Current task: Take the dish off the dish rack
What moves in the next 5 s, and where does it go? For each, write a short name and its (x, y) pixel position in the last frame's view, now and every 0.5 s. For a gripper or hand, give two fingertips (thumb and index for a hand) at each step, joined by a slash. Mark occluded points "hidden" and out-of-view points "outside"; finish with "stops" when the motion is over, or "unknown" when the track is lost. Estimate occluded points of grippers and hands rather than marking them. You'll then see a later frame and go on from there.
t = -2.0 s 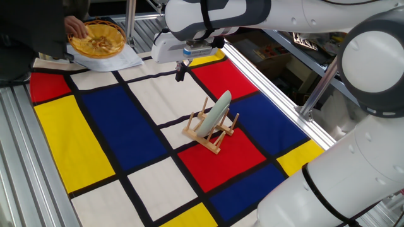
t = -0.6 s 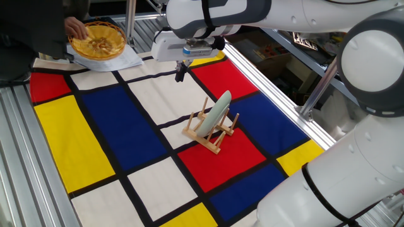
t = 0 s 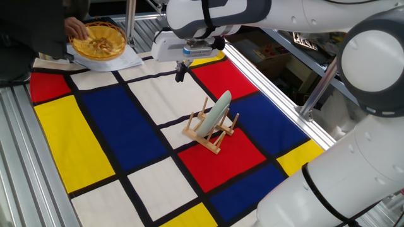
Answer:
human hand: (87, 35)/(85, 38) (87, 35)/(85, 38) (86, 35)/(85, 39) (87, 35)/(85, 39) (88, 35)/(86, 39) (88, 36)/(87, 40) (89, 36)/(87, 41) (88, 33)/(86, 38) (84, 25)/(81, 30) outside outside
gripper: (179, 81)/(179, 81) (179, 81)/(179, 81) (181, 80)/(181, 80) (181, 80)/(181, 80) (181, 81)/(181, 81) (180, 83)/(180, 83) (180, 84)/(180, 84) (180, 85)/(180, 85) (179, 91)/(179, 91) (181, 94)/(181, 94) (182, 93)/(182, 93)

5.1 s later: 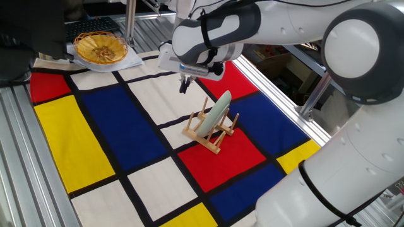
gripper: (182, 93)/(182, 93) (183, 91)/(183, 91) (182, 86)/(182, 86) (182, 86)/(182, 86) (183, 86)/(183, 86) (183, 87)/(183, 87) (186, 87)/(186, 87) (203, 87)/(203, 87) stops

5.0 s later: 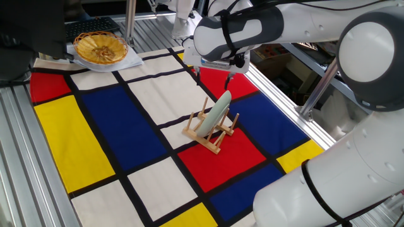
pale green dish: (215, 113) (215, 113) (215, 113) (215, 113) (215, 114) (215, 115) (213, 114) (207, 114) (206, 111) (207, 106) (209, 101)
wooden dish rack: (210, 128) (210, 128) (210, 128) (210, 128) (210, 128) (210, 129) (207, 128) (201, 127) (198, 126) stops
gripper: (203, 87)/(203, 87) (230, 93)/(206, 89) (240, 98)/(217, 94) (240, 100)/(217, 95) (240, 100)/(217, 95) (240, 100)/(217, 95) (228, 98)/(226, 98) (222, 98)/(220, 98) (220, 90)/(218, 90) (221, 88)/(219, 88) (223, 82)/(221, 83)

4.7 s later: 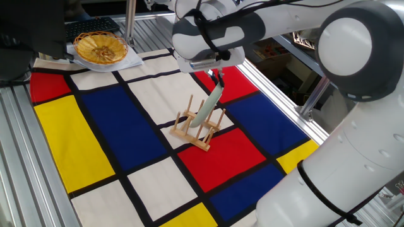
pale green dish: (208, 105) (210, 99) (208, 90) (205, 88) (194, 86) (179, 85) (163, 84) (155, 87) (147, 93) (139, 98) (138, 99)
gripper: (221, 87)/(219, 87) (224, 80)/(222, 81) (226, 73)/(224, 73) (225, 69)/(224, 70) (220, 68)/(219, 68) (210, 68)/(209, 68) (195, 72)/(194, 72) (183, 79)/(182, 78) (172, 91)/(171, 90) (168, 97)/(167, 97) (168, 100)/(167, 99)

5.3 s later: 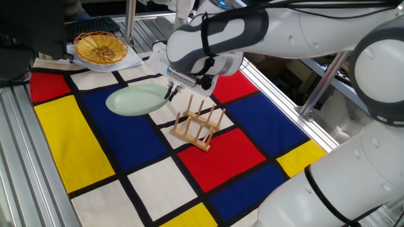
pale green dish: (138, 100) (138, 102) (138, 104) (138, 108) (137, 115) (137, 118) (137, 120) (136, 127) (137, 128) stops
gripper: (168, 100)/(167, 99) (169, 101)/(169, 100) (169, 101)/(168, 100) (168, 108)/(167, 108) (167, 116)/(166, 116) (165, 120)/(164, 119) (165, 123)/(164, 123) (164, 131)/(163, 130) stops

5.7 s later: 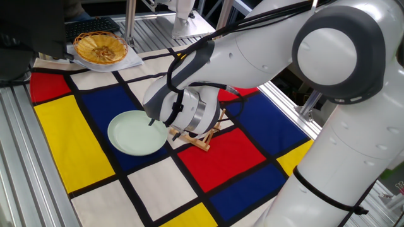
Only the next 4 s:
gripper: (161, 133)/(161, 132) (172, 139)/(151, 126) (172, 139)/(151, 126) (172, 139)/(151, 126) (172, 139)/(151, 126) (172, 130)/(172, 130) (172, 125)/(172, 125) (174, 118)/(174, 118) (176, 113)/(176, 113)

